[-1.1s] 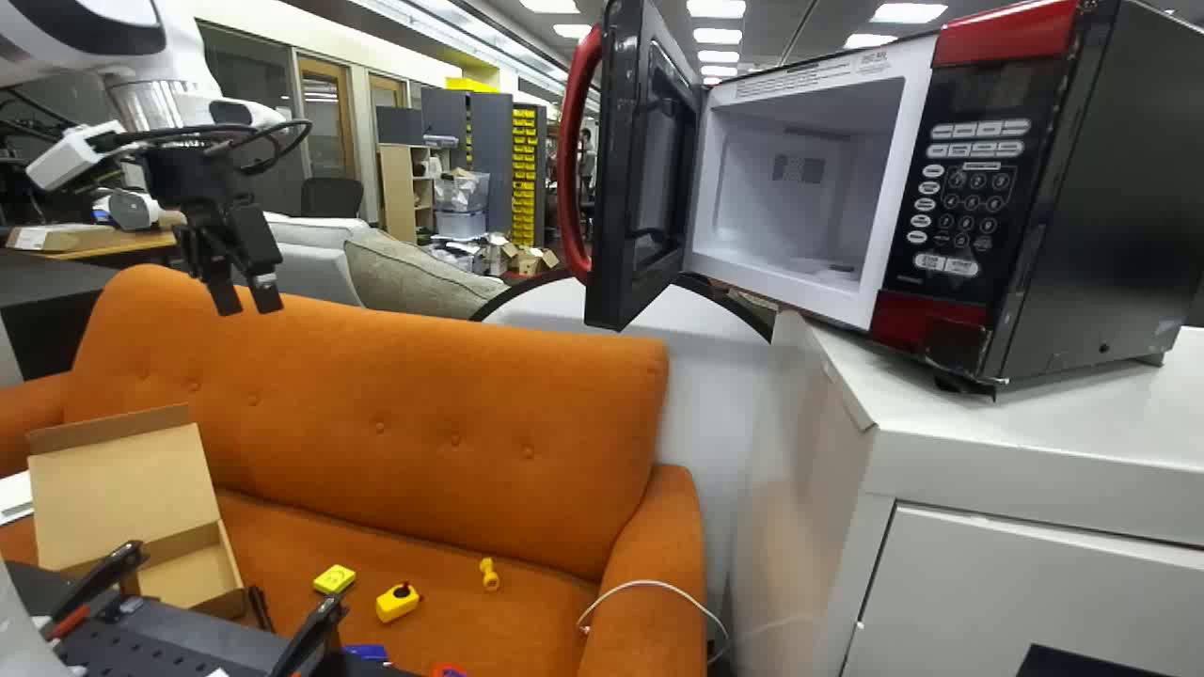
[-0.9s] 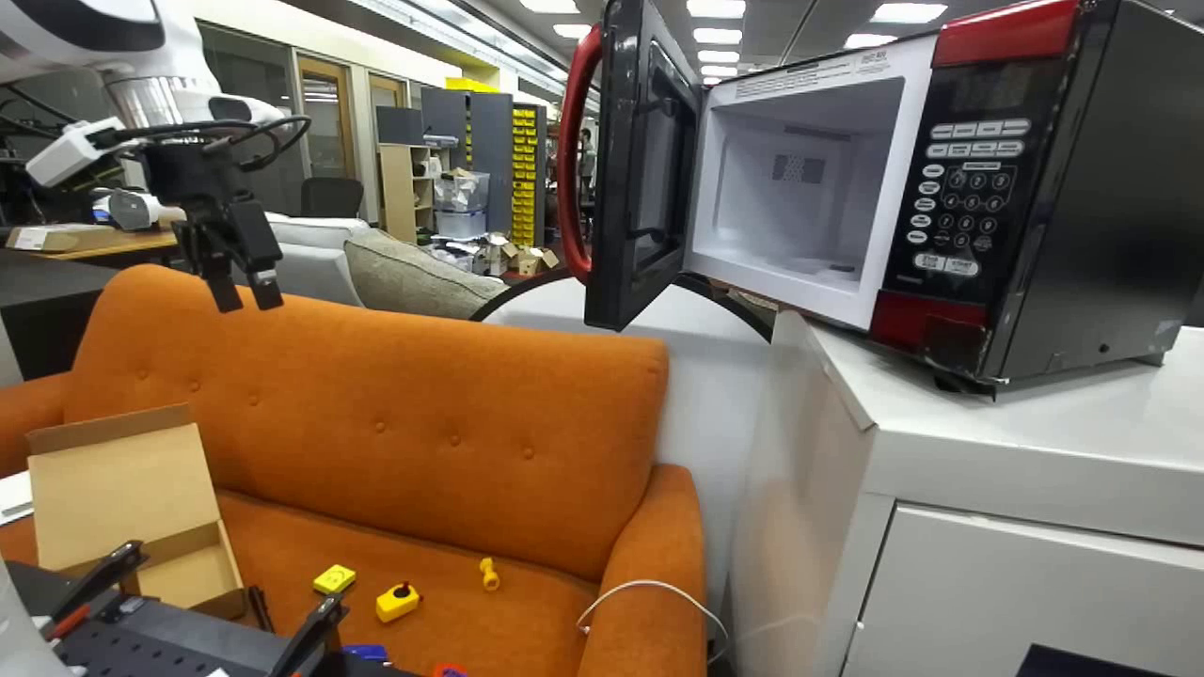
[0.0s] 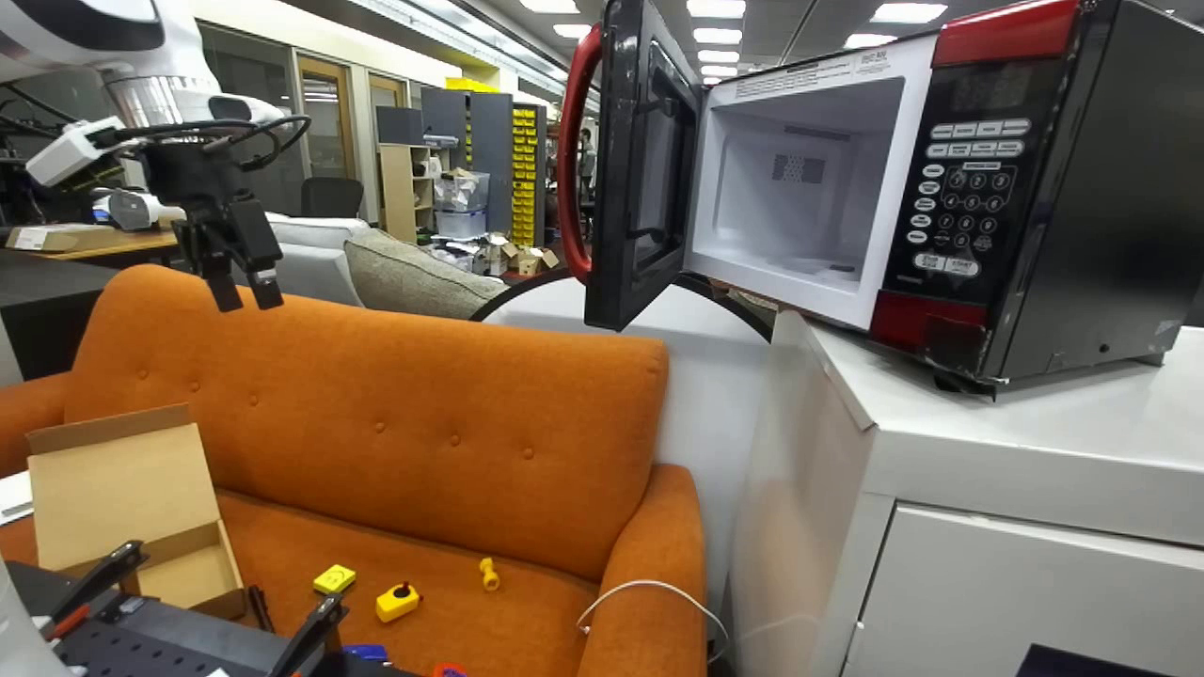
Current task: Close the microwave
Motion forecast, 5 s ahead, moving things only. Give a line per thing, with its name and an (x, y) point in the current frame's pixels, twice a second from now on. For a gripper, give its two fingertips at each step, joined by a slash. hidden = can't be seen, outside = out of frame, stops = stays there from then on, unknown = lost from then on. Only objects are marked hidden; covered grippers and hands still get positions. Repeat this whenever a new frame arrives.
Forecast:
black robot gripper: (229, 308)/(271, 305) (237, 304)/(277, 299) (260, 291)/(293, 285) (288, 275)/(315, 267) (364, 227)/(379, 217) (386, 212)/(399, 199) (421, 205)/(429, 201) (494, 170)/(496, 175) (499, 169)/(499, 175) (517, 149)/(513, 158) (551, 144)/(532, 153)

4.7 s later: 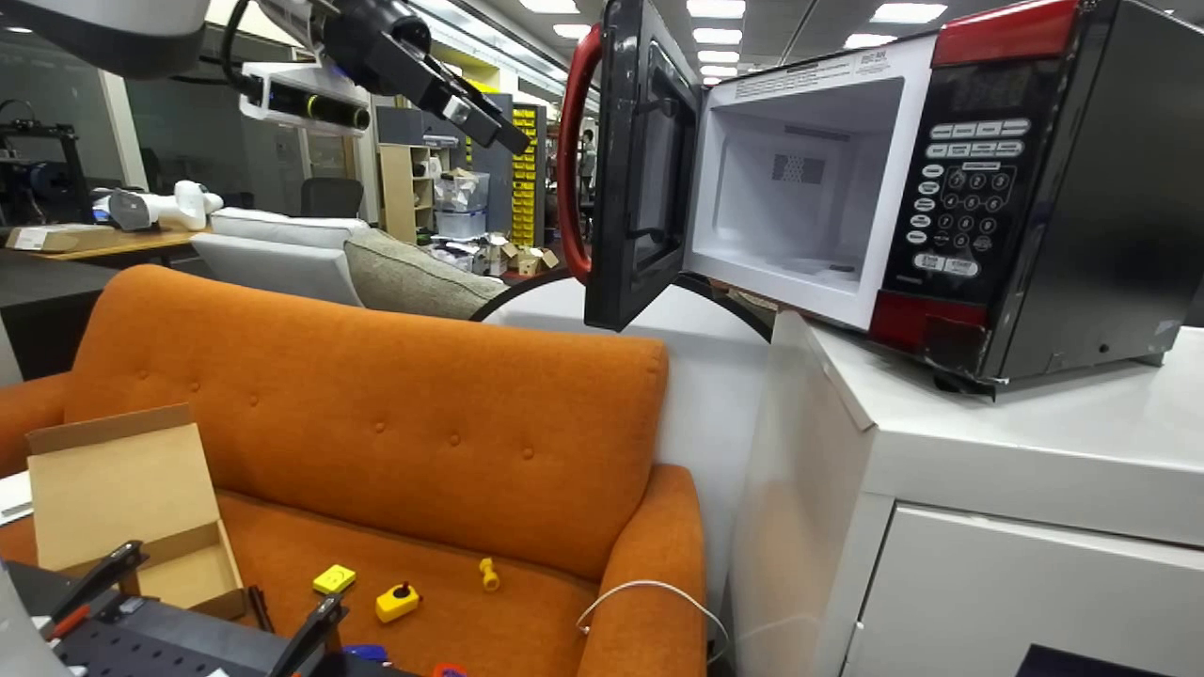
microwave door with red handle: (638, 165) (638, 165) (638, 165) (647, 165) (670, 166) (696, 167) (722, 168) (749, 172) (775, 175) (782, 177) (789, 179)
black robot gripper: (527, 141)/(521, 150) (563, 146)/(538, 156) (593, 171)/(564, 182) (619, 177)/(599, 190) (651, 178)/(633, 190) (684, 176)/(667, 188) (718, 175)/(701, 187) (755, 177)/(740, 189) (790, 179)/(779, 192) (817, 183)/(805, 196) (842, 186)/(828, 199)

